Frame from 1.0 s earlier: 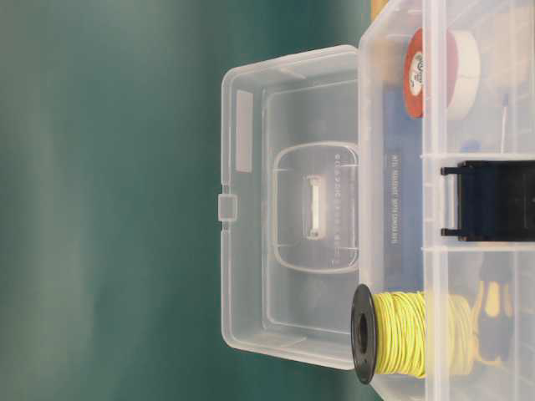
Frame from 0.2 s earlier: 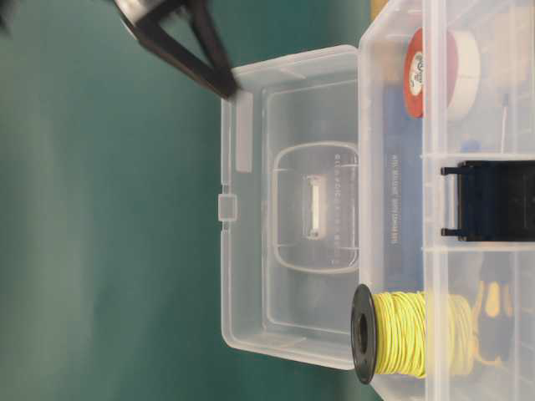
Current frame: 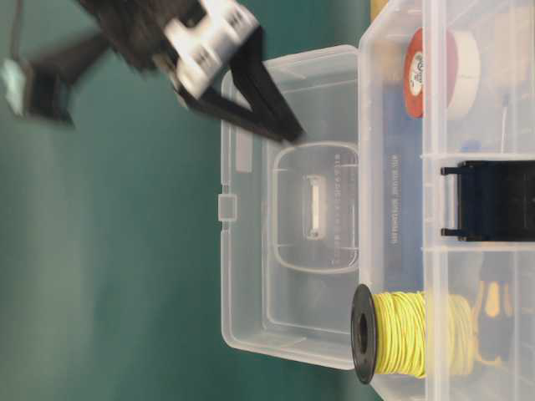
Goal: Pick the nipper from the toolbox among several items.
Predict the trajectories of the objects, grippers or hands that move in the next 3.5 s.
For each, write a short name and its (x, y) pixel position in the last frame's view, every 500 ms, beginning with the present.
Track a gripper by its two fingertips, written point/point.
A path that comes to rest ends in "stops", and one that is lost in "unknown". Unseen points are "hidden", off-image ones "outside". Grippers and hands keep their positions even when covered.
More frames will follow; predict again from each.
blue-handled nipper pliers: (476, 216) (476, 216) hidden hidden (322, 182) (426, 171) hidden hidden
black robot gripper: (302, 136)/(297, 140) (473, 190)/(463, 187) (485, 205)/(473, 202) (375, 181)/(366, 183) (315, 159)/(307, 167) (460, 162)/(451, 173) (533, 169)/(533, 177) (533, 152)/(533, 163)

